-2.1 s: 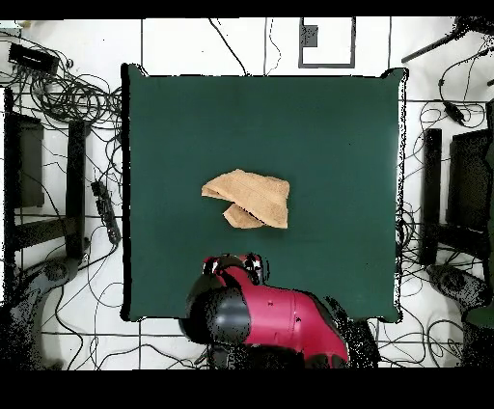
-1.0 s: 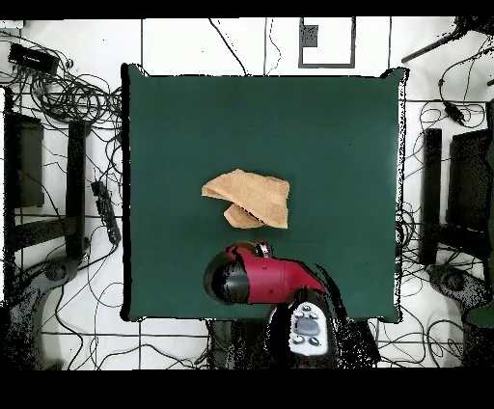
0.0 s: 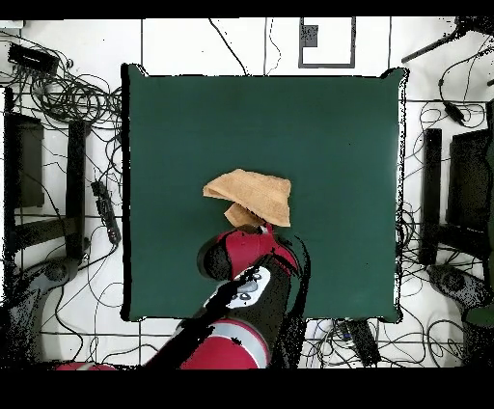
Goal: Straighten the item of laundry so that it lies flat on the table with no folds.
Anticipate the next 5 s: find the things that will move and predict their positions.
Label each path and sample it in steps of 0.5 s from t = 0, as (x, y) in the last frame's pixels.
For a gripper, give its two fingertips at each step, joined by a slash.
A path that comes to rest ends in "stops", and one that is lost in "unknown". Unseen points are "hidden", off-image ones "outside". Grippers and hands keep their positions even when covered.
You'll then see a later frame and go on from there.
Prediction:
tan towel: (252, 197) (255, 195) (257, 194) (259, 194) (261, 193) (264, 194) stops
gripper: (261, 230)/(274, 226) (269, 223)/(281, 219) (272, 221)/(284, 216) (274, 219)/(286, 214) (277, 217)/(288, 212) (281, 210)/(293, 205) (285, 204)/(297, 199) (287, 203)/(299, 198) (291, 205)/(304, 202) (290, 210)/(303, 206) (285, 211)/(298, 208)

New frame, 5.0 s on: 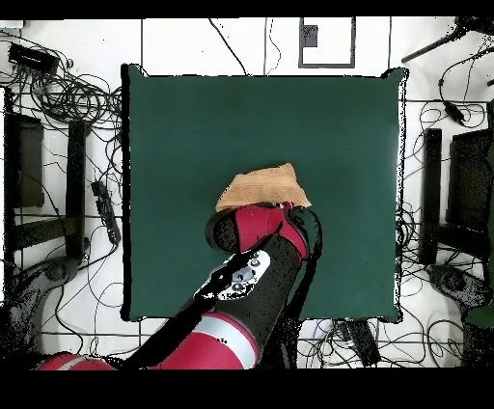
tan towel: (265, 194) (265, 194) (265, 194) (265, 193) (268, 192) (272, 191) (273, 189) (276, 188) (278, 187) (284, 185) (301, 181)
gripper: (285, 211)/(298, 208) (281, 213)/(294, 210) (275, 212)/(287, 208) (272, 203)/(284, 199) (282, 197)/(292, 192) (287, 197)/(297, 191) (288, 194)/(298, 188) (298, 190)/(301, 189) (302, 188)/(302, 188) (307, 181)/(307, 181) (329, 176)/(329, 176)

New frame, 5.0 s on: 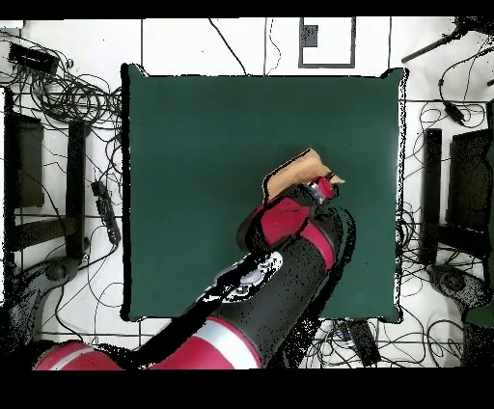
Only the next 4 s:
tan towel: (301, 181) (315, 176) (308, 178) (297, 185) (291, 184) (284, 183) (278, 186) (267, 190) (260, 191)
gripper: (329, 176)/(329, 176) (343, 170)/(343, 170) (330, 183)/(330, 183) (308, 200)/(308, 200) (294, 193)/(294, 193) (280, 187)/(280, 187) (261, 192)/(261, 192) (240, 197)/(240, 197) (234, 196)/(234, 196)

